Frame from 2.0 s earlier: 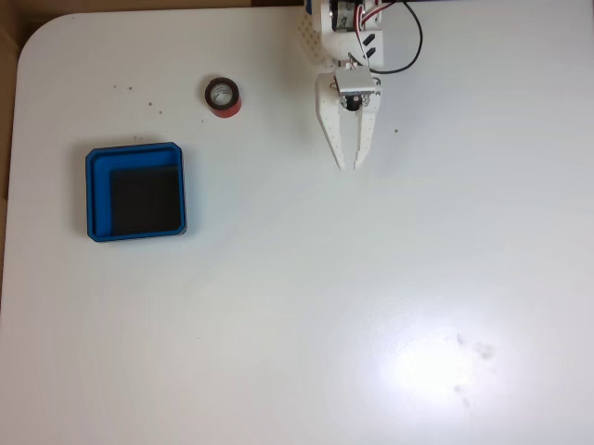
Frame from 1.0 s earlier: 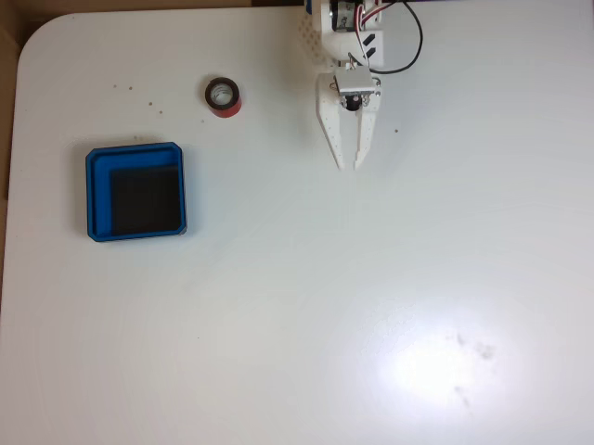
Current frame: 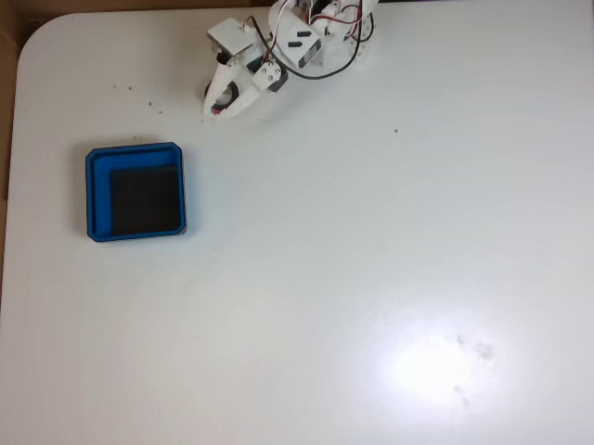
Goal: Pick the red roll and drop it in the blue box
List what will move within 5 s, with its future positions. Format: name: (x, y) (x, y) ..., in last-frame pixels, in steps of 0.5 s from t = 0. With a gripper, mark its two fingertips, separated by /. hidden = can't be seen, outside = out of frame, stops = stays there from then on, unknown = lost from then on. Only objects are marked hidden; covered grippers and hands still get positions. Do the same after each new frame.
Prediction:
gripper: (203, 111)/(203, 111) (168, 63)/(168, 63) (165, 70)/(165, 70) (180, 65)/(180, 65) (189, 73)/(189, 73) (185, 80)/(185, 80) (187, 81)/(187, 81) (189, 83)/(188, 87) (191, 81)/(187, 93) (197, 80)/(191, 96) (203, 82)/(197, 99)

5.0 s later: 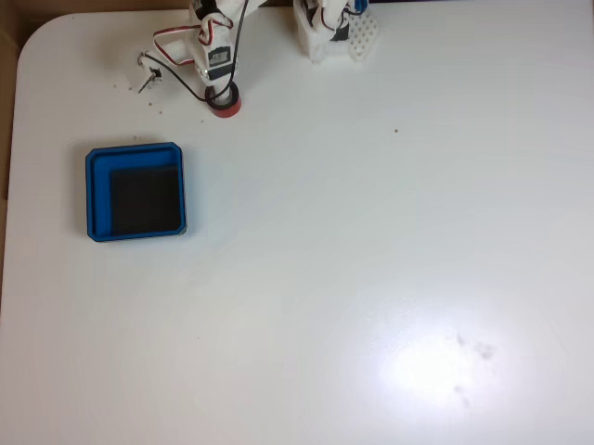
red tape roll: (223, 97) (226, 98) (226, 95) (224, 95) (181, 106) (151, 144) (143, 177) (139, 184) (136, 189) (143, 195) (145, 197)
gripper: (203, 82)/(197, 99) (209, 83)/(204, 100) (209, 83)/(209, 84) (208, 82)/(208, 82) (154, 85)/(154, 85) (133, 134)/(133, 134) (126, 166)/(126, 167) (124, 175)/(124, 175) (124, 175)/(124, 175) (123, 175)/(123, 187) (130, 157)/(129, 168)

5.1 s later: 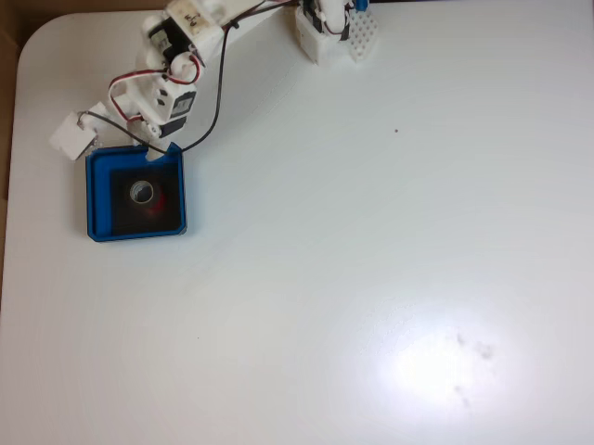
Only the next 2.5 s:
gripper: (136, 150)/(135, 161) (159, 120)/(159, 130) (188, 100)/(190, 108) (210, 111)/(213, 118) (255, 146)/(262, 152) (337, 168)/(348, 169)

